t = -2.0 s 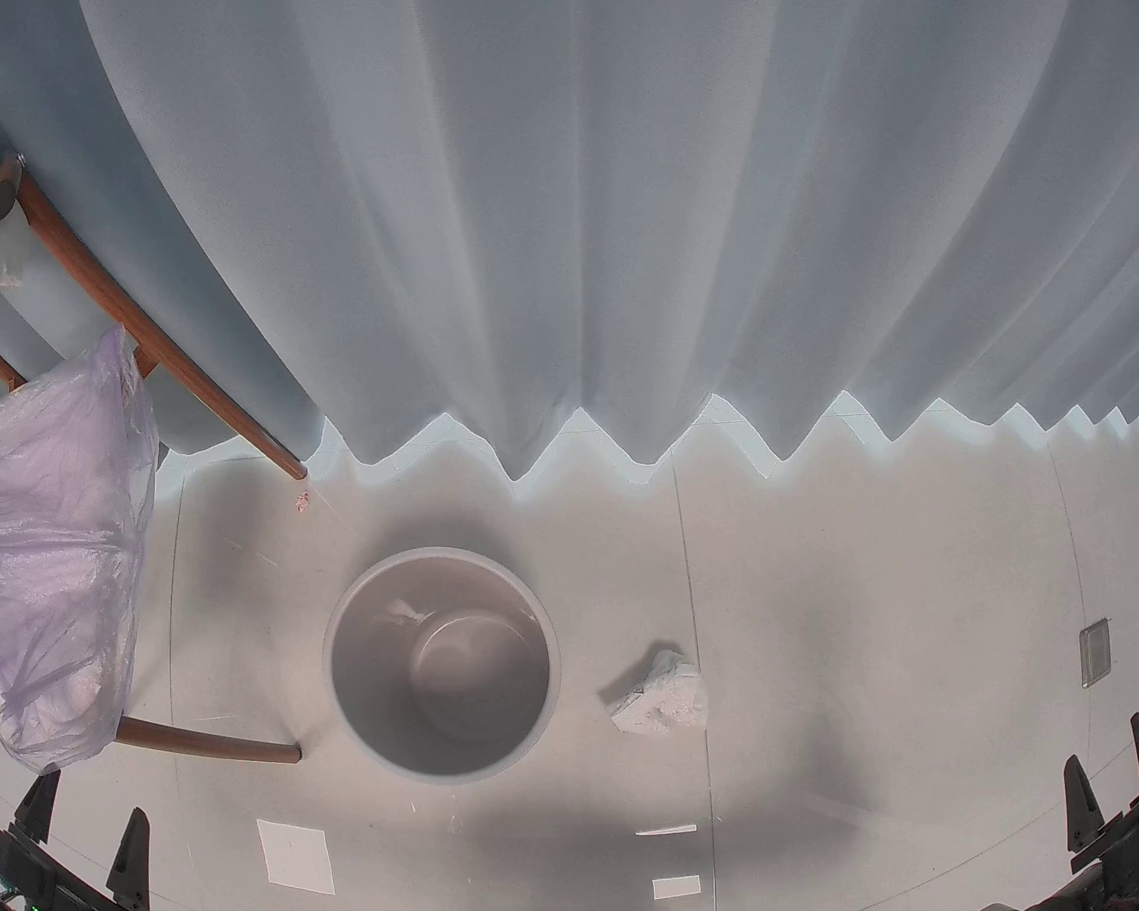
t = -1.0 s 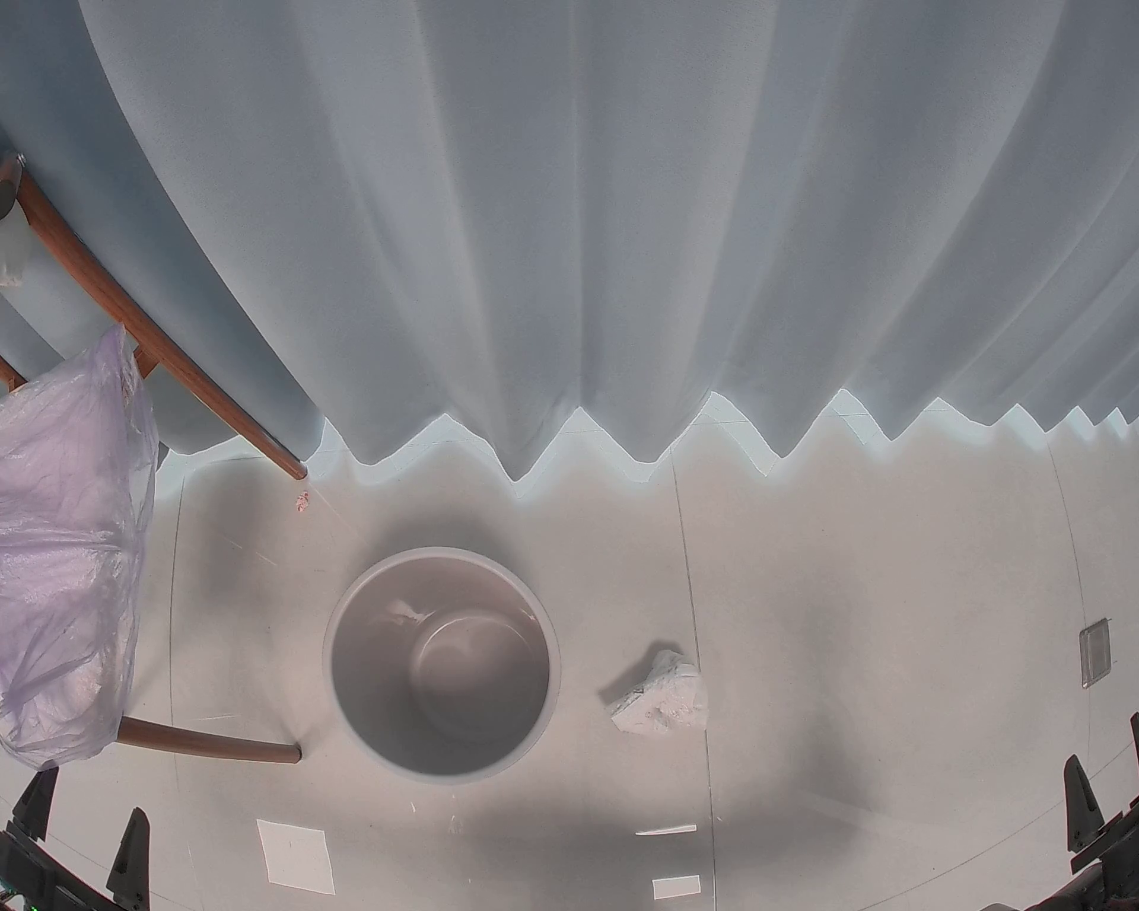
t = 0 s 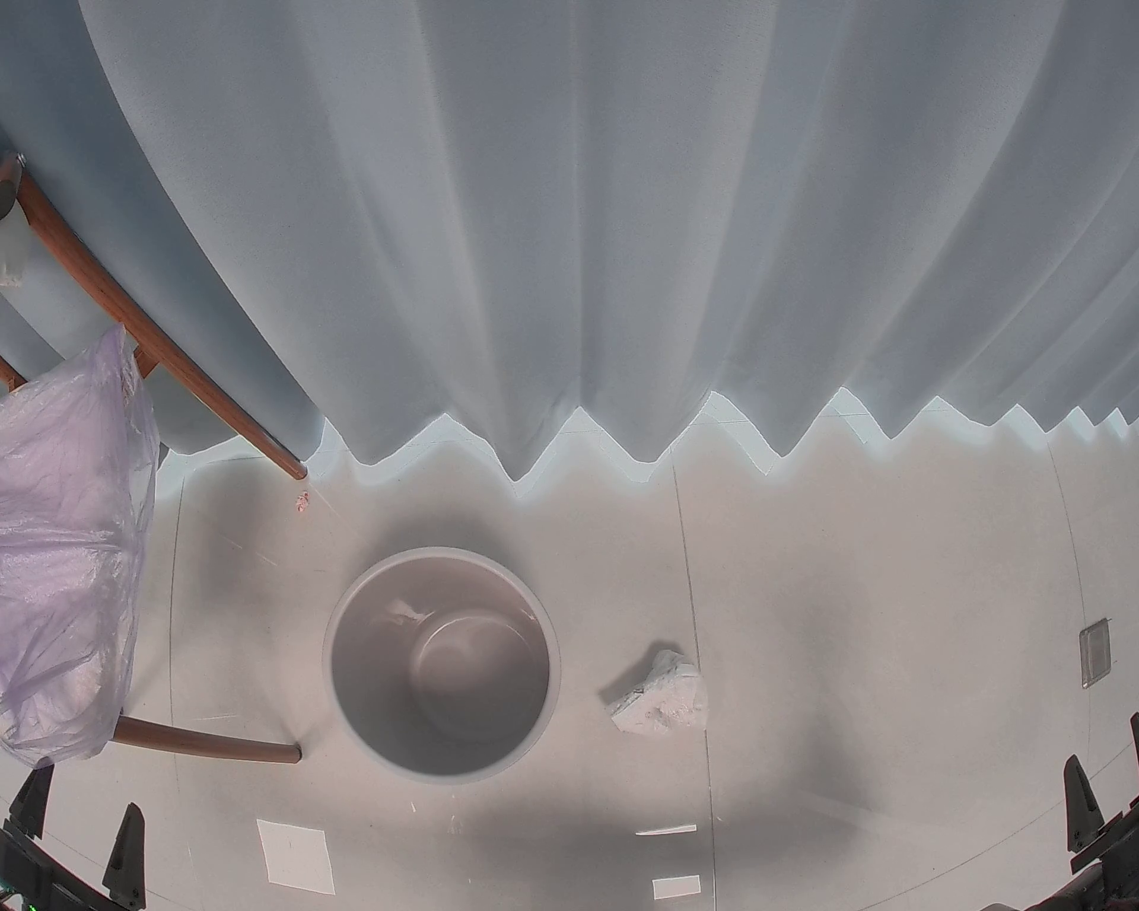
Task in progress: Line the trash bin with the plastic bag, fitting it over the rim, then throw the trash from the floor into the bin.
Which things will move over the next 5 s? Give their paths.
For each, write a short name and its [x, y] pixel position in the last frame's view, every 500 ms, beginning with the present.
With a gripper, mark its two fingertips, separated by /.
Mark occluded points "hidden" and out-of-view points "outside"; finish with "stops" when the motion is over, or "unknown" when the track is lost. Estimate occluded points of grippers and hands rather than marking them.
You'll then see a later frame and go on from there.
robot's left gripper: [52, 762]/[135, 808] [54, 763]/[138, 811] outside/[26, 739] outside/[94, 792] outside/[99, 822] [42, 740]/outside [66, 685]/[151, 890] [102, 561]/[121, 753] [158, 533]/[199, 633] [131, 503]/[194, 557] [165, 524]/[228, 593]

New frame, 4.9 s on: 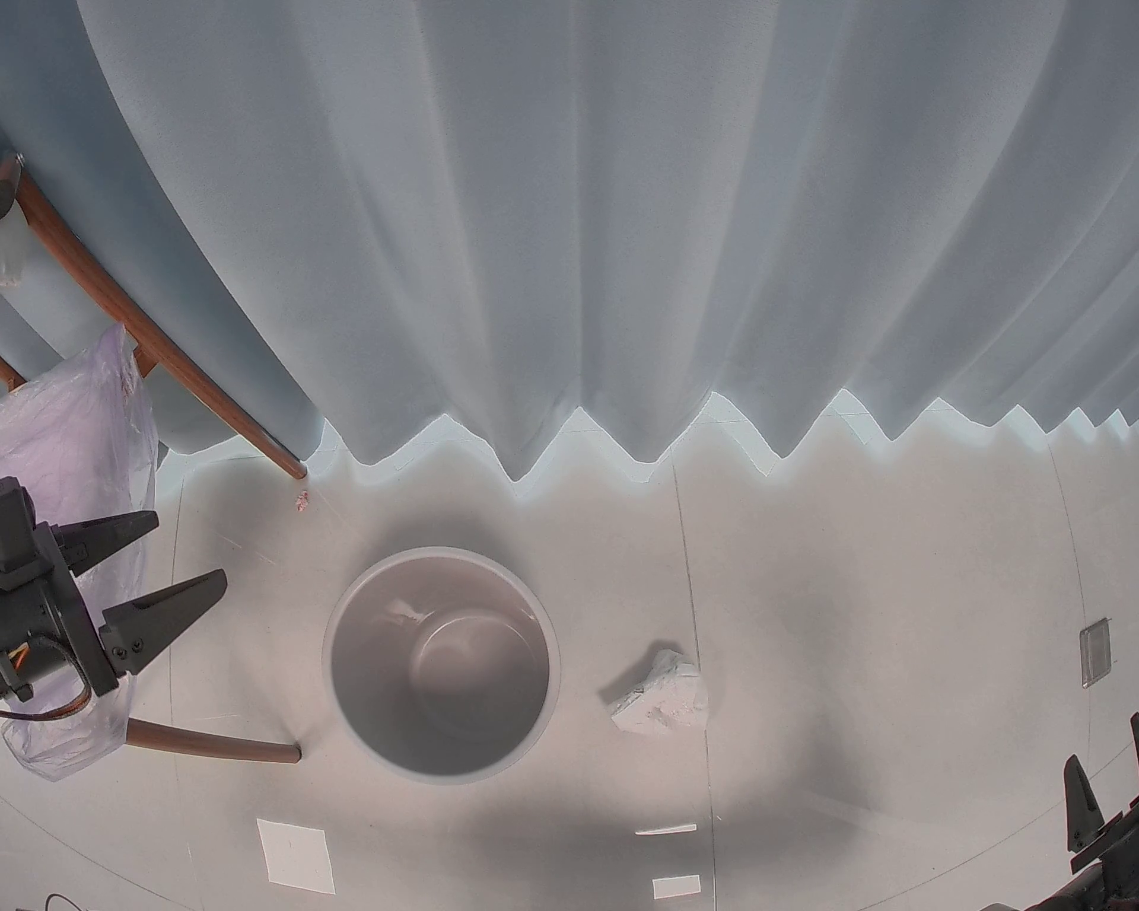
robot's left gripper: [158, 519]/[221, 581] [127, 522]/[200, 600] [122, 489]/[206, 592] [109, 453]/[190, 566] [132, 459]/[210, 575] [142, 467]/[218, 574] [141, 445]/[217, 547] [96, 455]/[173, 539] [82, 524]/[158, 607] [78, 557]/[131, 614] [110, 588]/[116, 592]

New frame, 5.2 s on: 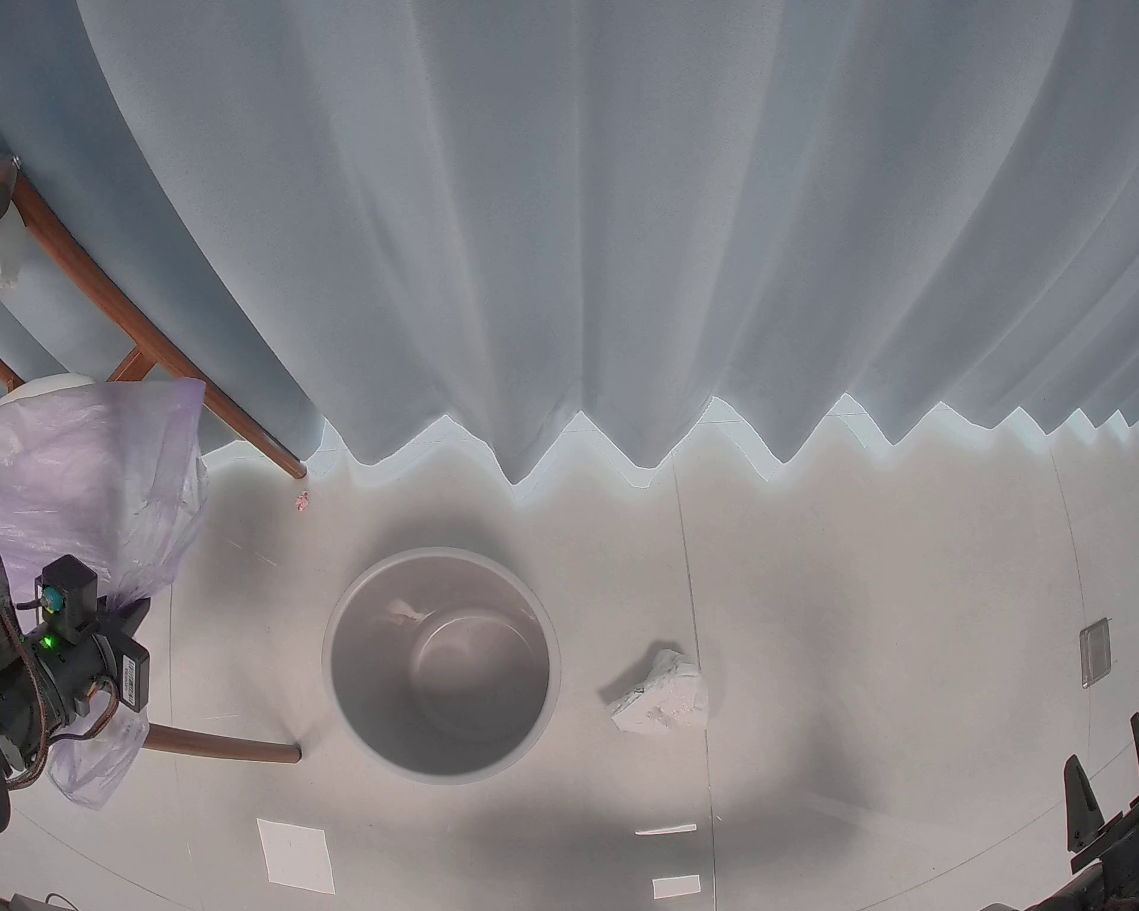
purple plastic bag: [91, 545] [123, 546] [162, 557] [203, 548] [244, 539] [286, 541] [363, 563] [440, 592] [430, 600] [437, 605] [442, 614]
robot's left gripper: [142, 594]/[148, 598] [190, 583]/[194, 584] [233, 571]/[236, 571] [286, 472]/[286, 469] [350, 457]/[352, 454] [388, 434]/[390, 431] [433, 505]/[436, 503] [425, 585]/[429, 586] [405, 567]/[408, 567] [416, 582]/[419, 582] [416, 590]/[420, 589]

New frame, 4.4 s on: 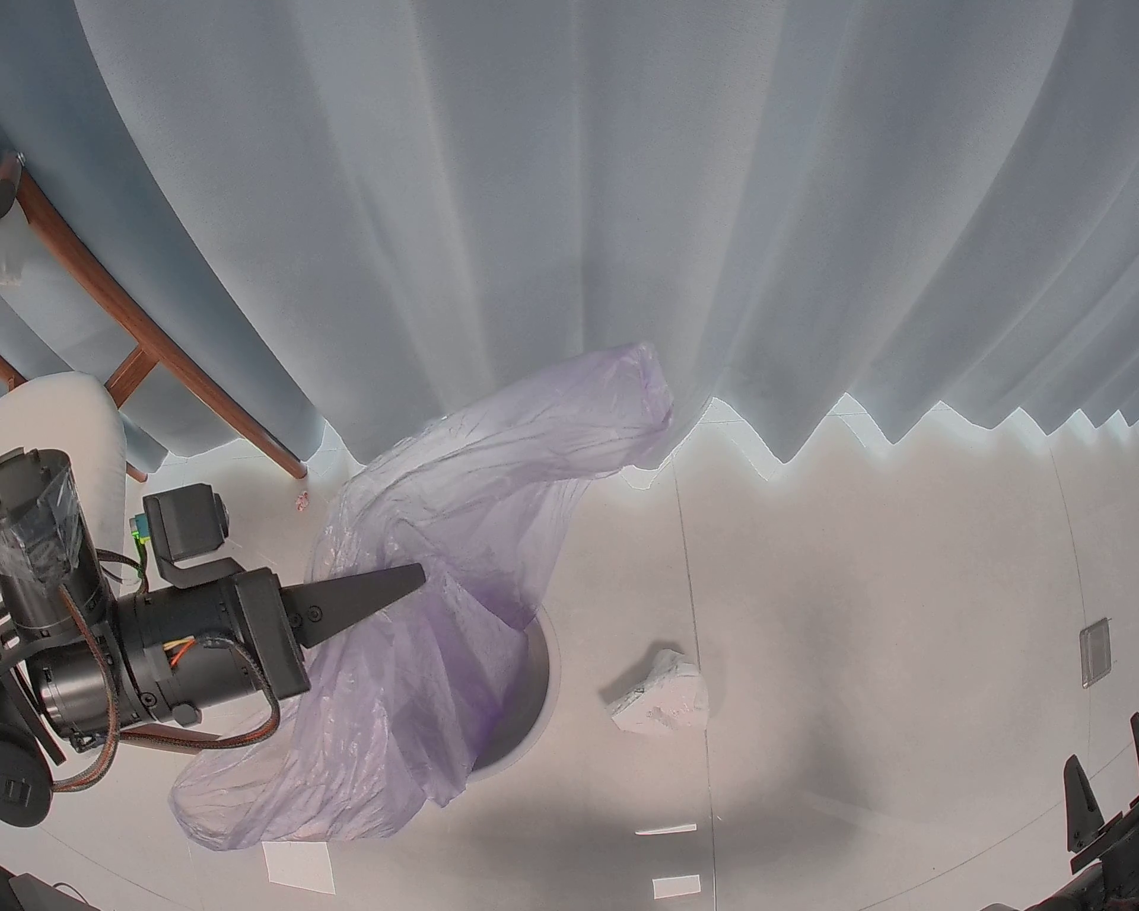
purple plastic bag: [436, 603] [441, 612] [447, 621] [450, 628] [454, 636] [458, 641] [462, 645] [460, 652] [454, 662] stops
robot's left gripper: [415, 576]/[418, 576] [417, 590]/[421, 590] [423, 595]/[427, 595] [414, 609]/[418, 608] [411, 626]/[415, 626] [409, 629]/[413, 629] [410, 634]/[414, 635] [402, 638]/[406, 638] [389, 655]/[393, 656] [362, 665]/[366, 667] [381, 660]/[385, 663]

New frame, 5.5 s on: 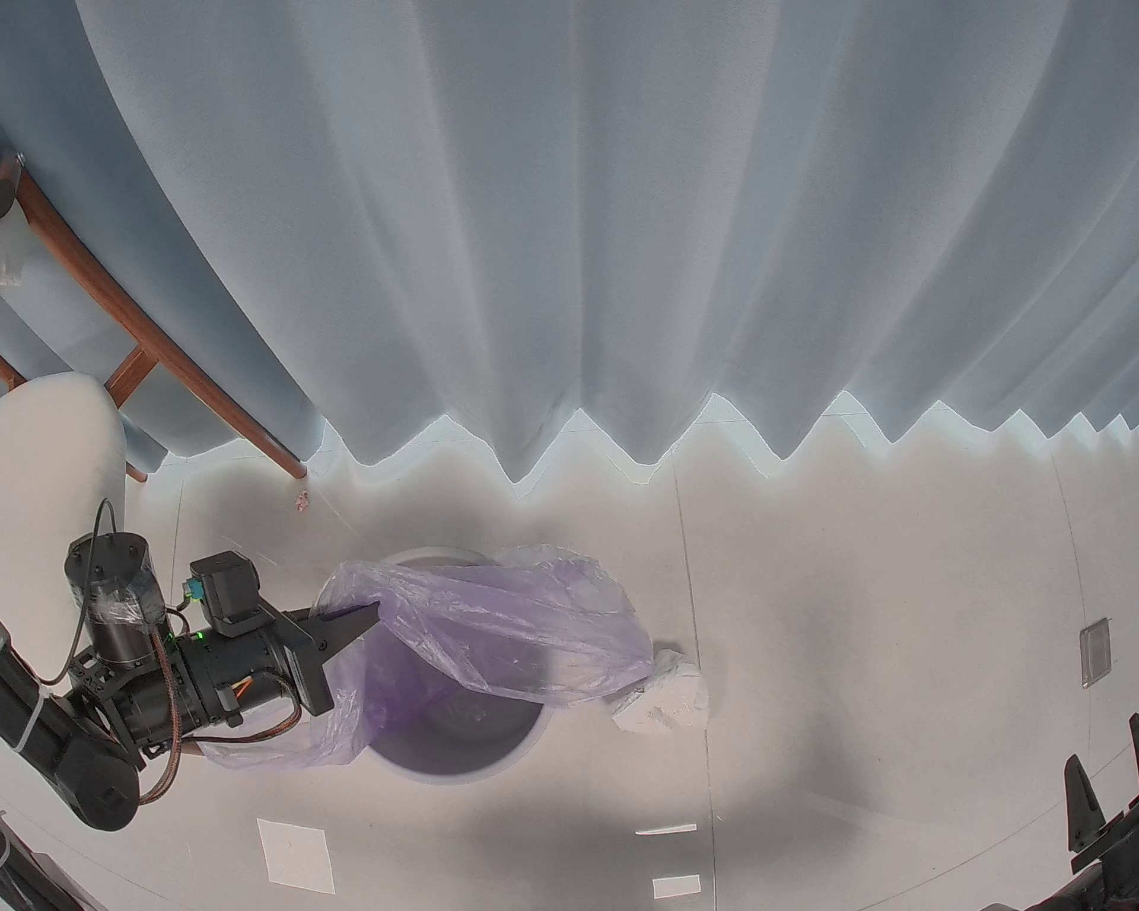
robot's left gripper: [378, 605]/[382, 607] [382, 613]/[387, 615] [384, 610]/[389, 613] [390, 617]/[394, 619] [389, 613]/[393, 615] [389, 624]/[394, 627] [388, 634]/[392, 637] stops
robot's right gripper: [1074, 760]/[1132, 724] [1079, 755]/[1136, 722] [1071, 762]/[1132, 716] [1103, 703]/[1138, 662] [1042, 717]/[1062, 700] [983, 734]/[1007, 730] [936, 743]/[965, 739] [913, 744]/[948, 735] [893, 758]/[933, 742] [863, 731]/[907, 715] [809, 729]/[861, 711]

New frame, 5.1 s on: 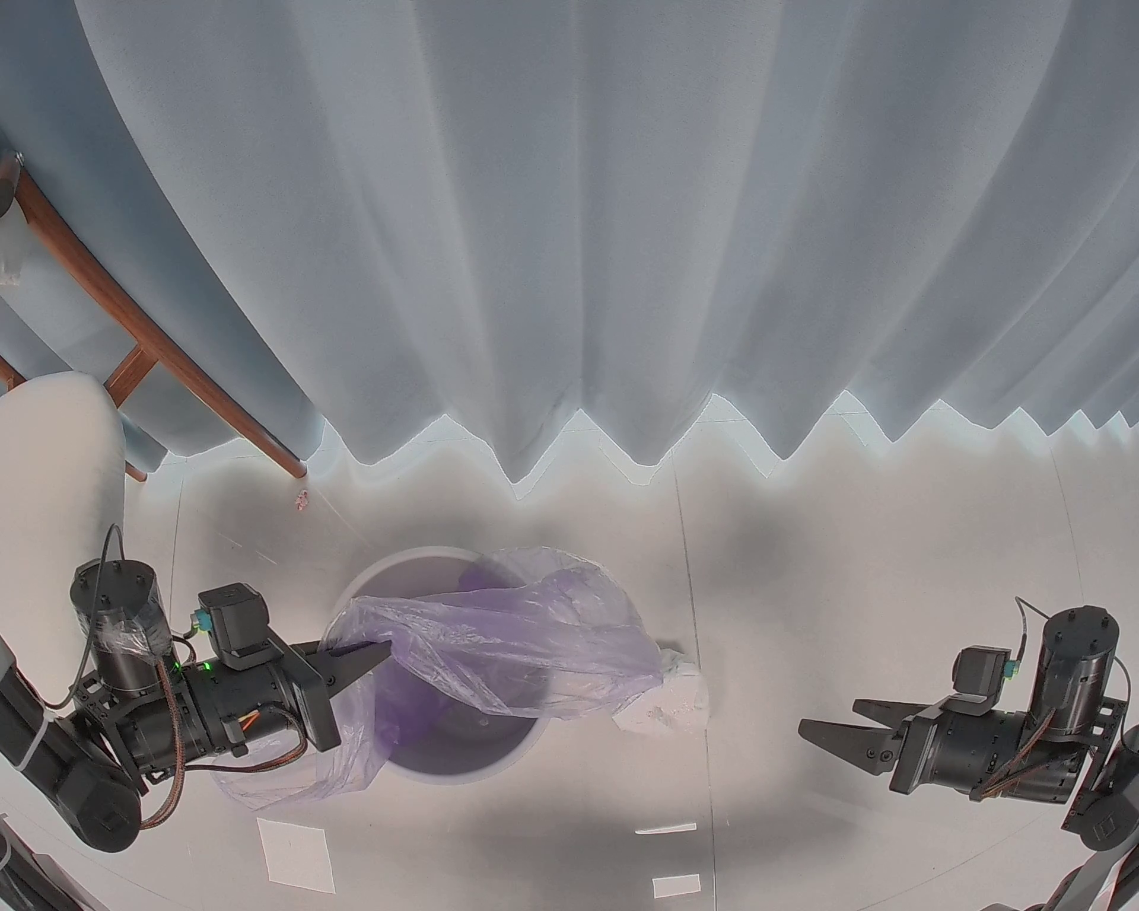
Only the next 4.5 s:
robot's left gripper: [387, 640]/[392, 642] [387, 647]/[391, 650] [388, 648]/[392, 651] [388, 647]/[392, 649] [389, 644]/[393, 647] [391, 648]/[395, 652] [395, 633]/[399, 636] [400, 621]/[404, 624] [410, 602]/[415, 606] [404, 606]/[409, 610]
robot's right gripper: [806, 730]/[858, 712] [784, 734]/[837, 712] [739, 729]/[794, 709] [643, 803]/[715, 743] [570, 758]/[651, 702] [578, 677]/[660, 642] [590, 590]/[670, 579] [613, 565]/[640, 565] [621, 585]/[625, 585] [535, 612]/[540, 611]

